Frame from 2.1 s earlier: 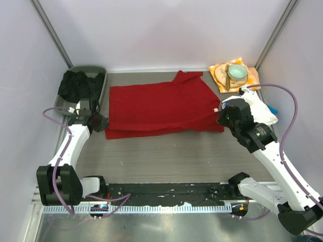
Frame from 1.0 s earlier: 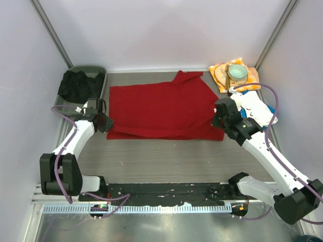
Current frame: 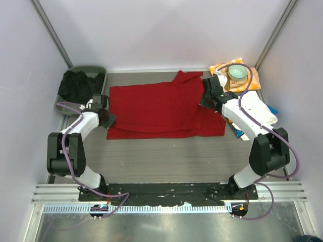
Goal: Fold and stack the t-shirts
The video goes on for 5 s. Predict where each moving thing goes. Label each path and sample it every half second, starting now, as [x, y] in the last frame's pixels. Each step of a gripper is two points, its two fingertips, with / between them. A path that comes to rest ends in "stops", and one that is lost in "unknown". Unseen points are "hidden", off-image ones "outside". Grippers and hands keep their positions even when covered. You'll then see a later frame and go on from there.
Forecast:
robot's left gripper: [113, 123]/[113, 123] [114, 123]/[114, 123] [113, 122]/[113, 122] [107, 127]/[116, 113] [117, 132]/[129, 120] [117, 131]/[129, 121] [117, 129]/[130, 120] [114, 141]/[127, 131] [114, 140]/[128, 129] [115, 134]/[129, 124] [115, 134]/[129, 124]
robot's right gripper: [204, 103]/[204, 103] [195, 98]/[195, 98] [190, 94]/[191, 94] [186, 95]/[201, 100] [193, 111]/[209, 115] [191, 116]/[207, 120] [192, 120]/[207, 124] [197, 132]/[213, 138] [194, 131]/[210, 135] [191, 122]/[197, 124] [191, 121]/[197, 123]

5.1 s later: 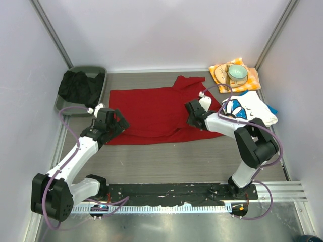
robot's left gripper: [115, 134]/[129, 124] [115, 134]/[129, 124] [115, 134]/[129, 124] [115, 134]/[129, 124] [115, 134]/[129, 124] [115, 134]/[128, 124] [114, 138]/[127, 127] [113, 143]/[126, 132] [114, 142]/[126, 131] [113, 143]/[126, 132] [113, 144]/[125, 134]
robot's right gripper: [191, 121]/[196, 123] [191, 123]/[193, 123] [190, 119]/[190, 119] [180, 110]/[180, 110] [171, 109]/[171, 109] [164, 106]/[179, 108] [152, 117]/[167, 118] [144, 132]/[160, 132] [147, 137]/[162, 137] [148, 141]/[163, 140] [146, 137]/[161, 137]

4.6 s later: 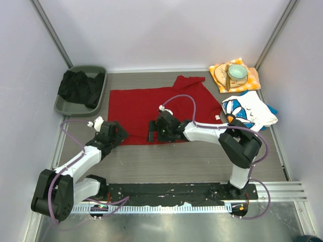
red t-shirt: [165, 113] [165, 113] [165, 113] [165, 112] [165, 112] [165, 112] [165, 112] [165, 116] [166, 121] [167, 126] [167, 127]
robot's left gripper: [113, 143]/[126, 133] [113, 144]/[125, 134] [112, 145]/[125, 134] [112, 145]/[125, 134] [113, 133]/[126, 122] [123, 133]/[137, 124] [123, 135]/[137, 128] [118, 141]/[133, 134] [113, 155]/[129, 146] [112, 142]/[127, 132] [108, 135]/[124, 125]
robot's right gripper: [148, 141]/[163, 141] [146, 136]/[161, 136] [146, 126]/[161, 127] [146, 117]/[161, 118] [167, 107]/[184, 108] [189, 121]/[206, 123] [188, 131]/[205, 132] [193, 137]/[209, 139] [196, 154]/[214, 156] [171, 147]/[188, 148] [140, 150]/[156, 147]

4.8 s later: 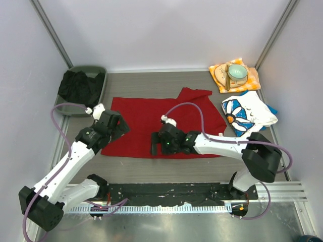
red t-shirt: [167, 127] [167, 127] [167, 127] [167, 127] [167, 127] [167, 127] [167, 127] [166, 131] [163, 138] stops
robot's left gripper: [111, 137]/[127, 127] [102, 133]/[118, 123] [99, 133]/[115, 122] [99, 134]/[115, 123] [99, 134]/[115, 123] [99, 134]/[115, 123] [99, 134]/[115, 123] [100, 134]/[116, 123] [100, 135]/[116, 124] [110, 127]/[126, 118] [140, 126]/[155, 120]
robot's right gripper: [151, 152]/[167, 151] [129, 151]/[143, 148] [126, 156]/[140, 153] [125, 177]/[139, 169] [127, 170]/[141, 161] [123, 162]/[138, 153] [125, 156]/[140, 148] [124, 163]/[138, 155] [128, 179]/[142, 169] [137, 144]/[155, 135] [191, 102]/[212, 105]

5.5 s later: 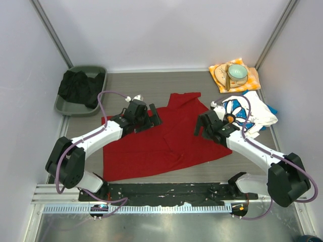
robot's left gripper: [147, 127]/[162, 122] [148, 128]/[162, 123] [145, 133]/[160, 127] [142, 135]/[157, 129] [137, 124]/[152, 118] [123, 114]/[137, 105] [111, 117]/[124, 107] [111, 118]/[123, 107] [110, 119]/[122, 108] [110, 119]/[122, 108] [104, 119]/[116, 108]
robot's right gripper: [197, 132]/[214, 136] [196, 145]/[212, 150] [198, 157]/[215, 162] [196, 168]/[214, 172] [177, 127]/[195, 131] [192, 93]/[207, 100] [205, 98]/[217, 105] [209, 102]/[214, 105] [209, 102]/[212, 104] [209, 103]/[209, 103] [207, 103]/[207, 103]

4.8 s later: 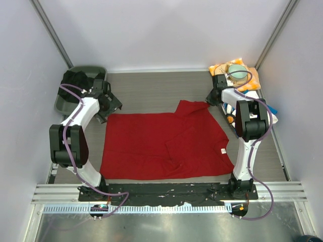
red t-shirt: [167, 144] [167, 144] [167, 144] [167, 144] [167, 144] [167, 144] [166, 142] [167, 144] [167, 148] [167, 152] [167, 155]
robot's left gripper: [107, 120]/[119, 109] [103, 123]/[115, 113] [101, 119]/[112, 112] [103, 120]/[112, 114] [107, 118]/[112, 114] [111, 115]/[111, 115] [107, 108]/[107, 108] [103, 119]/[103, 119] [103, 130]/[103, 130] [102, 134]/[102, 134] [104, 140]/[104, 140]
robot's right gripper: [208, 103]/[208, 103] [206, 102]/[206, 102] [206, 103]/[206, 103] [205, 103]/[205, 103] [205, 103]/[205, 103] [205, 103]/[205, 103] [210, 89]/[210, 89] [218, 96]/[218, 96] [226, 109]/[226, 109] [227, 125]/[228, 125] [227, 137]/[227, 137]

